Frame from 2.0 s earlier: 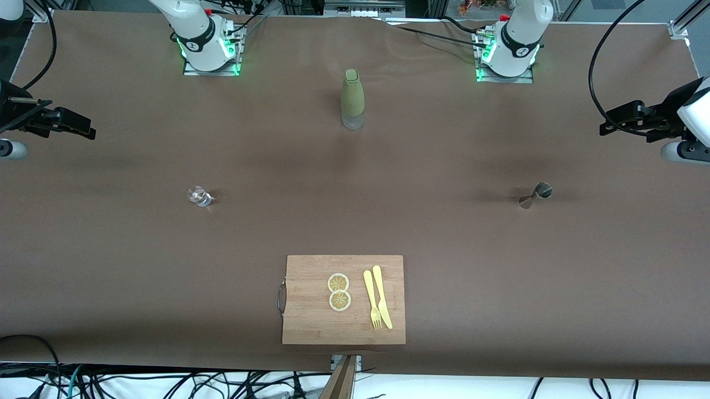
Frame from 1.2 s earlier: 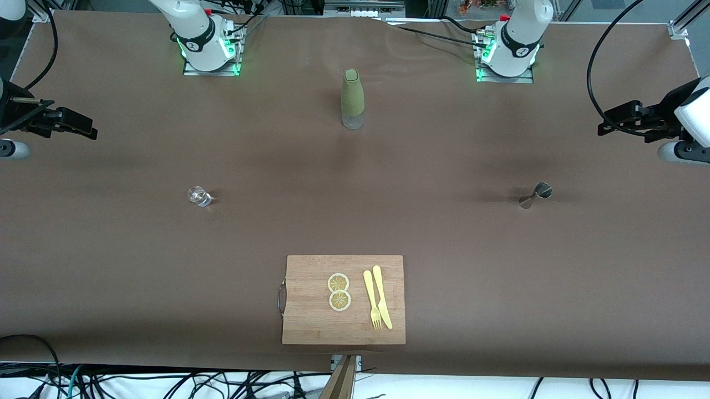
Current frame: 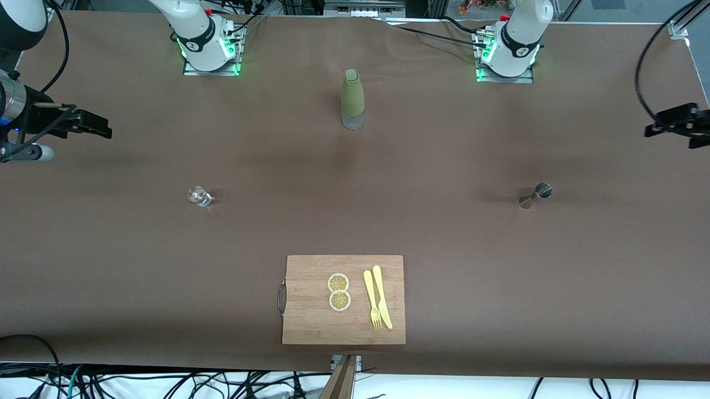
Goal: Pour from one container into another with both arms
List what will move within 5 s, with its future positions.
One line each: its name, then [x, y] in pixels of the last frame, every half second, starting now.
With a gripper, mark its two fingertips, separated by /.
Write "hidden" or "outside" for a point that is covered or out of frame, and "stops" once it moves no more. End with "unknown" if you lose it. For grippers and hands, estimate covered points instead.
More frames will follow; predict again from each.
metal jigger: [536, 195] [536, 195] [536, 195] [536, 195] [536, 195] [536, 195] [536, 195] [536, 195] [535, 193] [533, 190] [509, 193]
robot's left gripper: [645, 133]/[686, 143] [661, 140]/[681, 165] [626, 154]/[628, 186] [583, 168]/[583, 199] [554, 174]/[558, 202] [532, 177]/[535, 205] [528, 178]/[531, 205] [526, 181]/[528, 202] [529, 182]/[531, 201] [528, 188]/[528, 194] [514, 193]/[515, 199]
robot's right gripper: [67, 134]/[108, 134] [64, 148]/[99, 132] [87, 174]/[105, 145] [127, 197]/[135, 167] [162, 210]/[167, 182] [188, 214]/[192, 187] [204, 213]/[207, 186] [210, 210]/[212, 189] [213, 204]/[214, 193] [217, 205]/[218, 196] [223, 207]/[224, 199]

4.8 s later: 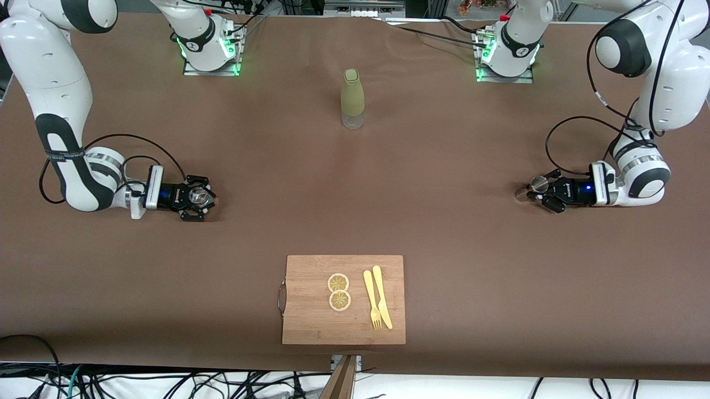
small clear glass: [201, 197] [204, 203] [210, 207] [231, 201] [253, 195] [275, 190] [281, 180] [283, 179] [285, 178] stops
metal jigger: [532, 188] [476, 199] [421, 208] [378, 204] [340, 200] [320, 195] [314, 194] stops
robot's left gripper: [526, 188]/[527, 195] [481, 198]/[481, 205] [412, 208]/[412, 215] [365, 209]/[365, 216] [336, 199]/[336, 206] [317, 194]/[317, 201] [310, 192]/[310, 199] stops
robot's right gripper: [219, 205]/[220, 196] [227, 209]/[228, 202] [230, 216]/[231, 208] [247, 216]/[249, 207] [270, 208]/[273, 199] [292, 204]/[294, 196] [294, 193]/[296, 186] [295, 191]/[296, 184] [295, 194]/[296, 187] stops

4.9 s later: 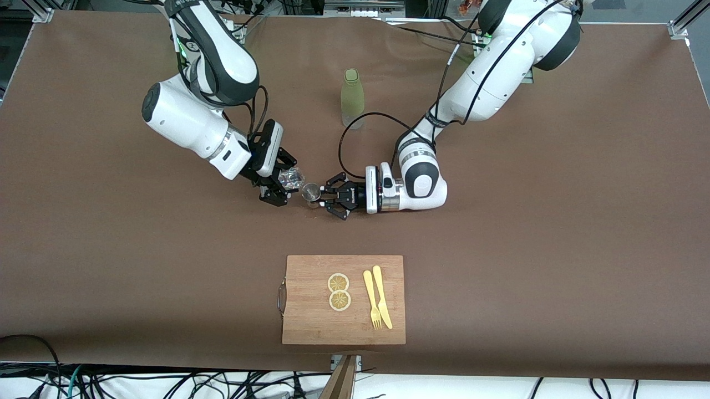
small clear glass: [291, 178] [293, 178] [294, 179] [292, 178] [264, 182] [218, 190] [193, 191] [191, 193] [194, 200] [196, 205] [196, 205]
metal jigger: [313, 195] [313, 195] [316, 200] [323, 206] [336, 210] [369, 212] [427, 208] [475, 199] [506, 191] [530, 184] [530, 182]
robot's left gripper: [310, 194]/[310, 201] [310, 195]/[310, 202] [311, 196]/[311, 203] [321, 207]/[322, 214] [331, 210]/[332, 217] [363, 213]/[363, 220] [423, 209]/[422, 216] [490, 196]/[490, 202] [528, 189]/[528, 195] [525, 183]/[525, 190] [524, 182]/[524, 188]
robot's right gripper: [299, 195]/[301, 188] [299, 195]/[301, 188] [302, 194]/[304, 187] [305, 194]/[307, 187] [285, 194]/[288, 186] [230, 204]/[232, 196] [210, 200]/[211, 193] [210, 198]/[211, 192] [215, 212]/[216, 205] [213, 216]/[216, 202] [198, 221]/[203, 194]

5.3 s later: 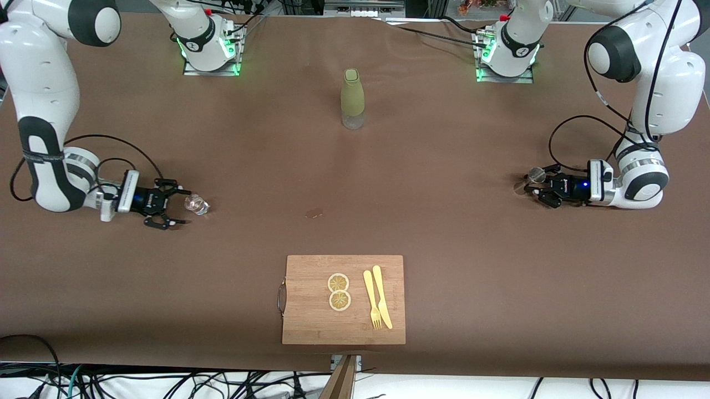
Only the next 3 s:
robot's left gripper: [525, 178]/[524, 188] [556, 168]/[550, 195] [577, 176]/[572, 205] [557, 193]/[567, 213] [581, 180]/[611, 201] [618, 159]/[661, 170] [595, 147]/[638, 149]
robot's right gripper: [184, 221]/[189, 194] [146, 215]/[152, 186] [110, 200]/[121, 171] [75, 179]/[99, 155] [55, 148]/[93, 140] [57, 123]/[100, 127] [33, 125]/[74, 130]

